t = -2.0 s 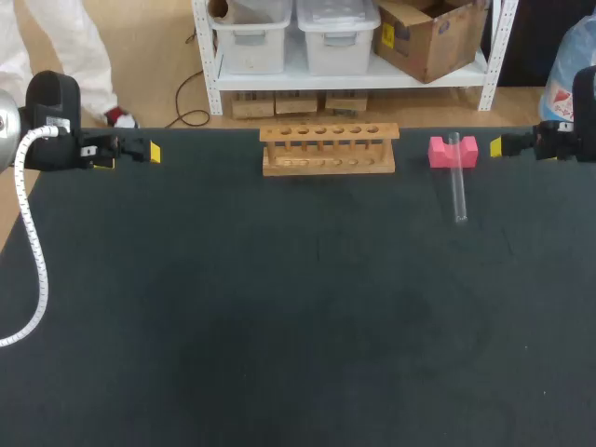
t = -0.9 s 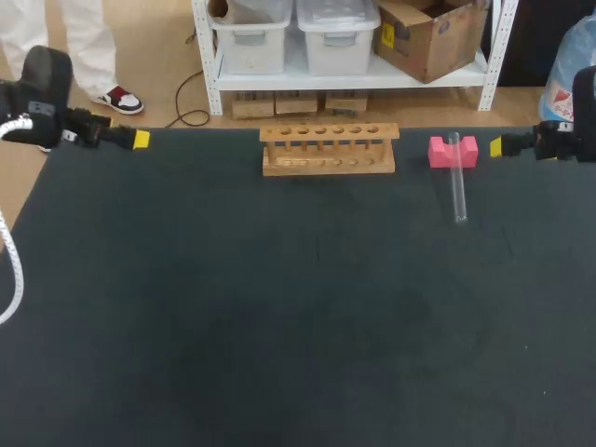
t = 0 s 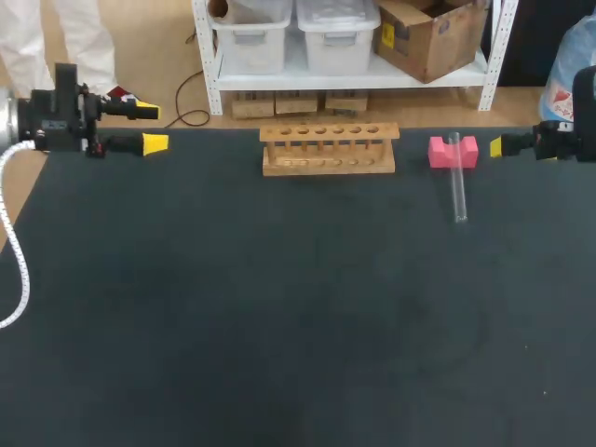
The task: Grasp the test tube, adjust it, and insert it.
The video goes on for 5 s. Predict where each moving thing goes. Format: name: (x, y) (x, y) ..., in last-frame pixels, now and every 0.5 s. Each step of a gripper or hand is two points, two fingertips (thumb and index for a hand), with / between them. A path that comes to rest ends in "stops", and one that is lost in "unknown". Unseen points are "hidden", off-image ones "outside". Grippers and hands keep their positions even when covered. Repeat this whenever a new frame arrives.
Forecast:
robot's left gripper: (158, 113)/(165, 140) (185, 112)/(192, 139) (199, 111)/(205, 136) stops
robot's right gripper: (495, 152)/(538, 155) (495, 152)/(538, 155) (495, 152)/(538, 155) (495, 152)/(538, 155) (494, 149)/(539, 146) (481, 152)/(530, 144) (464, 157)/(516, 146) (450, 158)/(504, 147) (437, 172)/(489, 162) (441, 179)/(491, 174) (440, 178)/(488, 172)

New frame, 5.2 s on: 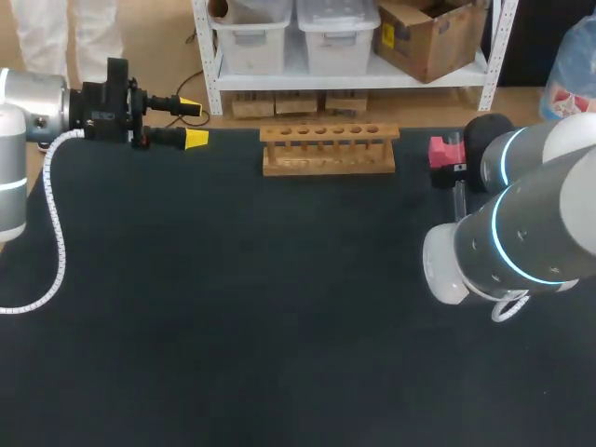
clear glass test tube: (457, 178) (457, 178) (458, 178) (463, 177) (464, 171) (439, 154) (403, 141) (378, 141) (366, 145) stops
robot's right gripper: (440, 178)/(487, 172) (434, 181)/(480, 176) (449, 179)/(469, 177) (455, 178)/(466, 177) (457, 170)/(468, 169) (433, 153)/(445, 152) (394, 142)/(406, 141) (373, 142)/(385, 141) (361, 147)/(372, 146) (359, 149)/(371, 148) (361, 152)/(372, 151)

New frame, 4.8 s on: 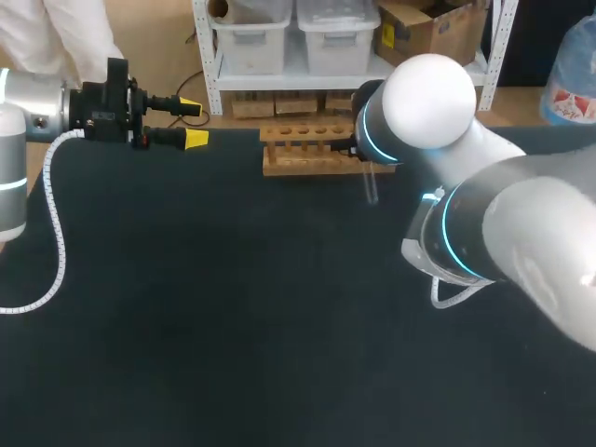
clear glass test tube: (364, 149) (363, 145) (360, 142) (357, 147) (357, 150) (355, 147) (357, 136) (370, 112) (372, 111) (375, 112) (376, 113)
robot's right gripper: (360, 151)/(371, 150) (361, 147)/(372, 146) (354, 146)/(365, 145) (351, 151)/(362, 150) (351, 154)/(363, 153) (351, 156)/(362, 155) (350, 139)/(361, 138) (363, 116)/(375, 115) (366, 114)/(378, 113) stops

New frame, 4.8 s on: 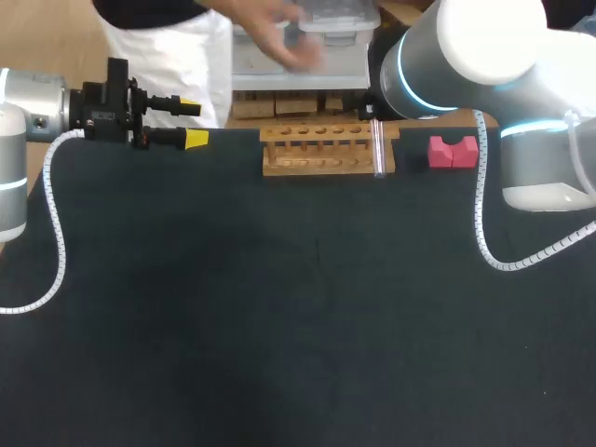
clear glass test tube: (375, 113) (376, 115) (376, 114) (376, 113) (372, 128) (363, 145) (359, 150) stops
human hand on the left: (304, 15)/(321, 48) (373, 75)/(383, 131) (320, 46)/(334, 88) (213, 29)/(223, 59) (82, 38)/(81, 60) outside outside outside outside outside outside
human hand on the right: outside (295, 16)/(302, 23) (270, 11)/(277, 18) (236, 8)/(244, 14) outside outside outside outside outside outside outside
robot's right gripper: (368, 115)/(381, 114) (369, 115)/(381, 114) (368, 115)/(381, 114) (369, 116)/(381, 114) (367, 130)/(380, 130) (356, 147)/(367, 147) (352, 150)/(364, 149) stops

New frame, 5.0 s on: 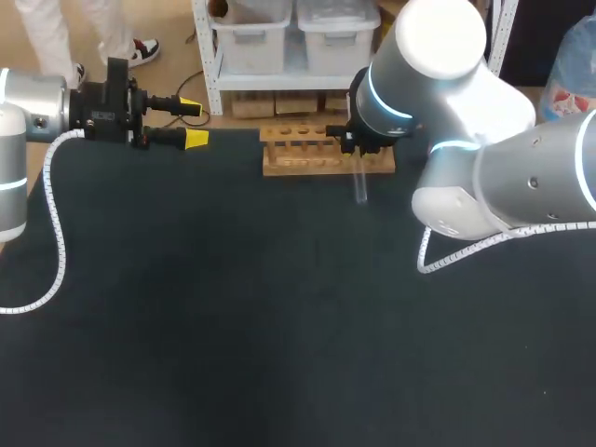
clear glass test tube: (357, 148) (355, 148) (354, 147) (352, 121) (366, 111) (376, 104) (378, 103) (379, 87) (380, 70) (372, 69) (369, 70)
robot's right gripper: (351, 152)/(362, 152) (349, 154)/(360, 154) (349, 154)/(360, 155) (346, 127)/(357, 128) (362, 111)/(375, 111) (369, 108)/(382, 108) (371, 109)/(383, 108) (373, 93)/(386, 93) (368, 65)/(381, 65) (362, 64)/(375, 64) (362, 66)/(374, 66)

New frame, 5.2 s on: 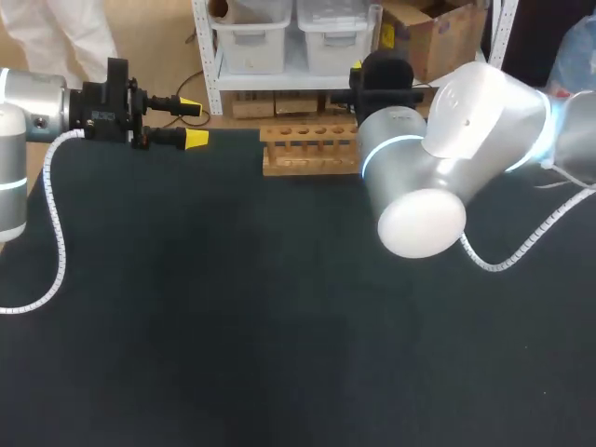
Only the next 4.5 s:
clear glass test tube: (369, 71) (366, 76) (364, 79) (361, 88) (360, 94) (358, 102) (356, 111) stops
robot's right gripper: (362, 66)/(374, 65) (360, 71)/(371, 71) (358, 73)/(370, 73) (355, 82)/(366, 82) (352, 91)/(363, 91) (352, 97)/(363, 98) (349, 106)/(360, 107) (348, 110)/(359, 111) (333, 108)/(371, 110) (328, 102)/(377, 107)

